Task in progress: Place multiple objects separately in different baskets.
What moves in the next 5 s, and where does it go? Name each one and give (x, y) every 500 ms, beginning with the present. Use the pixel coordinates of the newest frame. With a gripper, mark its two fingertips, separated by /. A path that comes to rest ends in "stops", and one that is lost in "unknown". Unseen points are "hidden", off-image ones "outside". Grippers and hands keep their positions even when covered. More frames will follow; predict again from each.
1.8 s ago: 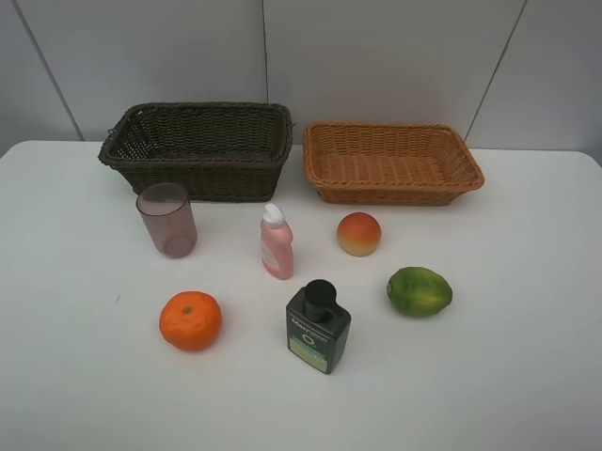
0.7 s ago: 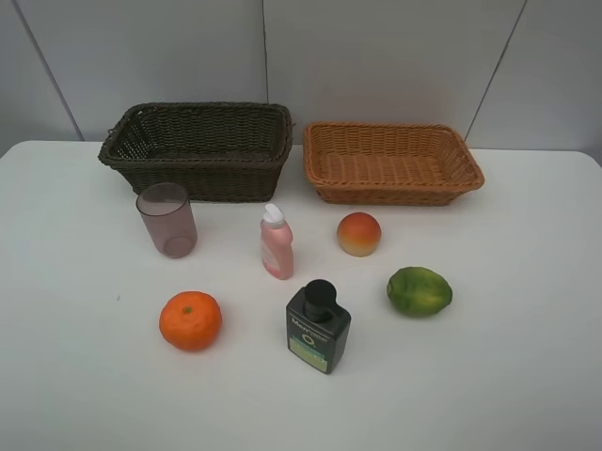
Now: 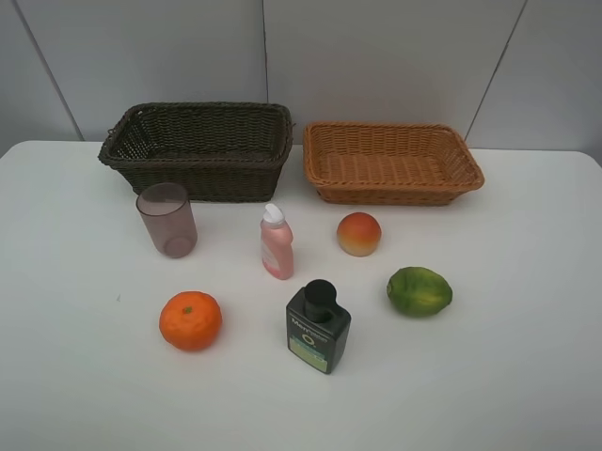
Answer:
black robot gripper: outside outside outside outside (463, 222)/(534, 213) (397, 218)/(469, 200) (361, 211)/(428, 208) (340, 216)/(406, 215) (337, 222)/(402, 221) (335, 225)/(401, 226) (332, 230)/(399, 231)

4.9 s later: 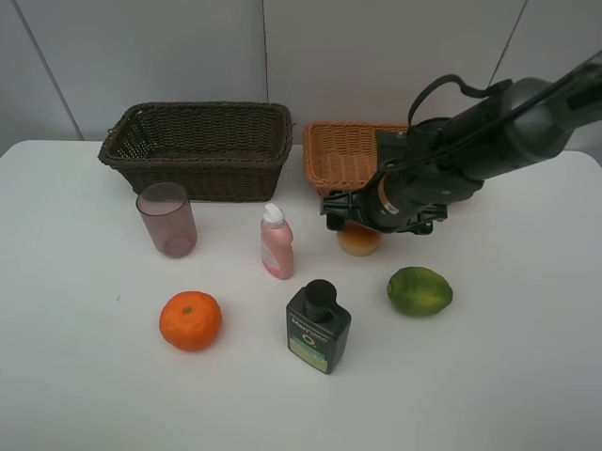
red-yellow peach: (358, 234) (358, 234) (358, 234) (365, 233) (369, 233) (367, 222) (372, 197) (384, 168) (378, 139) (376, 147) (372, 158)
black robot gripper: (333, 228)/(400, 230) (329, 238)/(398, 238) (330, 246)/(398, 244) (340, 246)/(393, 245) (345, 246)/(390, 245) (344, 234)/(389, 235) (349, 209)/(395, 207) (361, 182)/(408, 173) (356, 153)/(397, 148) (356, 158)/(394, 155) (354, 166)/(391, 165)

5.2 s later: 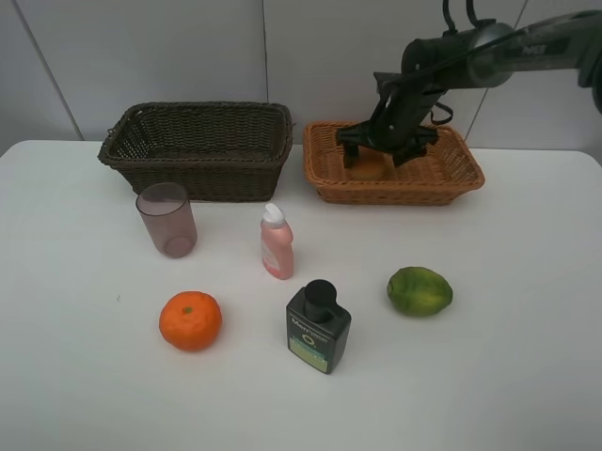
green lime: (419, 291) (419, 291) (419, 291) (419, 291) (419, 291) (419, 291) (418, 289) (417, 278) (416, 267) (417, 219) (419, 157)
black robot gripper: (347, 167)/(397, 165) (366, 169)/(413, 148) (406, 221)/(432, 186) (438, 288)/(442, 247) (429, 310)/(433, 265) (421, 320)/(426, 274) (416, 324)/(421, 278) (414, 312)/(421, 269) (411, 299)/(420, 259) (400, 242)/(430, 215) (387, 169)/(444, 157)

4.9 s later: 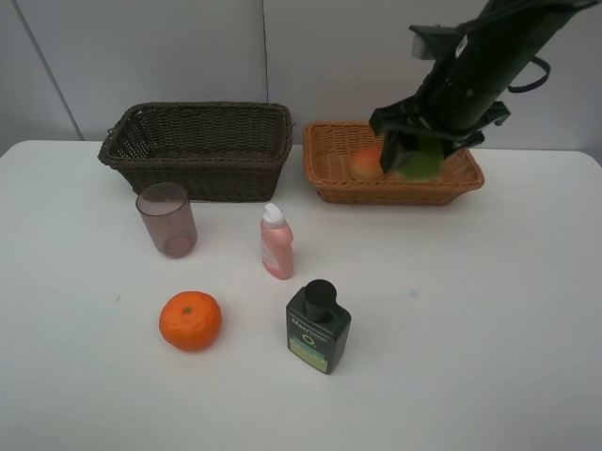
green lime: (420, 158) (419, 151) (419, 145) (416, 152) (411, 155) (410, 154) (411, 158) (412, 159) (412, 159) hidden hidden
black robot gripper: (387, 170)/(444, 158) (390, 163)/(442, 154) (394, 156)/(440, 149) (394, 161)/(436, 156) (391, 164)/(437, 160) (388, 160)/(442, 151) (361, 168)/(418, 150) (314, 179)/(373, 148) (281, 196)/(344, 159) (314, 289)/(377, 237) (311, 317)/(372, 267)

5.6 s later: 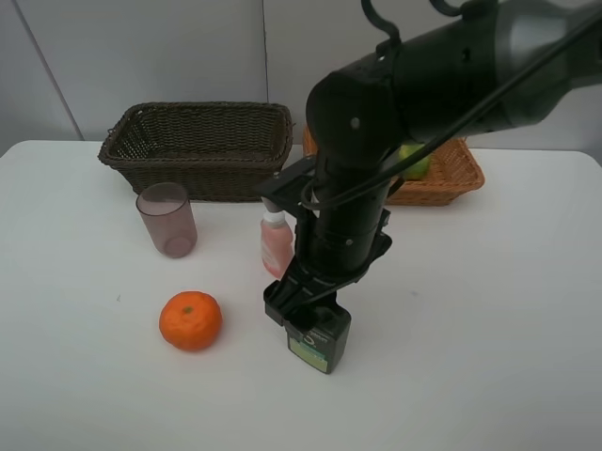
black bottle with green label: (318, 327) (324, 324) (334, 321) (315, 267) (278, 185) (252, 150) (226, 115) (234, 134) (245, 148) stops
black robot gripper: (300, 336)/(358, 290) (308, 331)/(353, 294) (318, 329)/(346, 303) (298, 273)/(328, 248) (261, 190)/(291, 169) (238, 158)/(264, 142) (214, 126)/(237, 116) (224, 142)/(246, 133) (213, 121)/(268, 116) (267, 116)/(316, 116) (390, 148)/(454, 146)

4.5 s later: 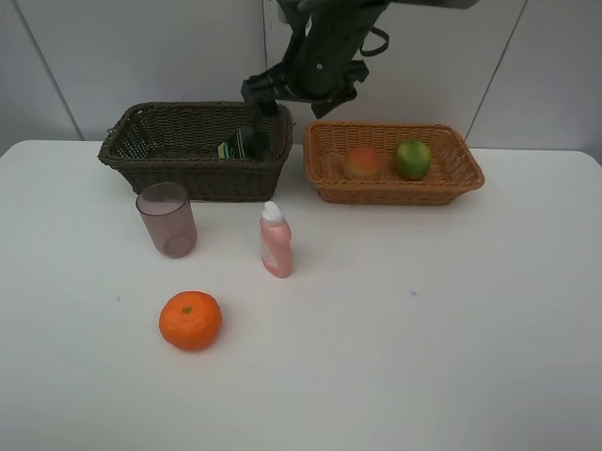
black robot gripper: (269, 116)/(318, 116) (390, 148)/(454, 146) outside outside outside outside outside outside outside outside outside

